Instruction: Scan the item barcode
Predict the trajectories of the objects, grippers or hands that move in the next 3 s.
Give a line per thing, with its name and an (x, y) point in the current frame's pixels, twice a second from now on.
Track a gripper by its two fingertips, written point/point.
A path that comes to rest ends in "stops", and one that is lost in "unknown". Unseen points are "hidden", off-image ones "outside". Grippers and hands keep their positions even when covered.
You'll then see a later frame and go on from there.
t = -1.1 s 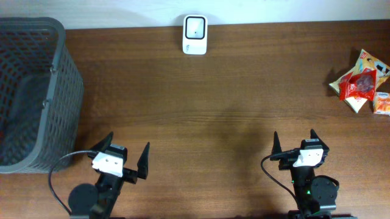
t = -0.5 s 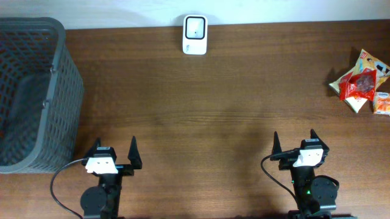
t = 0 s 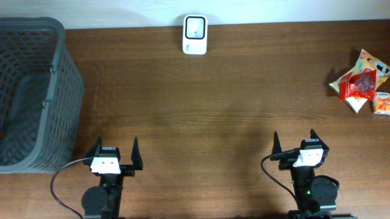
left gripper: (100, 137)/(136, 137) (96, 138)/(132, 136) (93, 139)/(130, 136) (91, 139)/(128, 136) stops

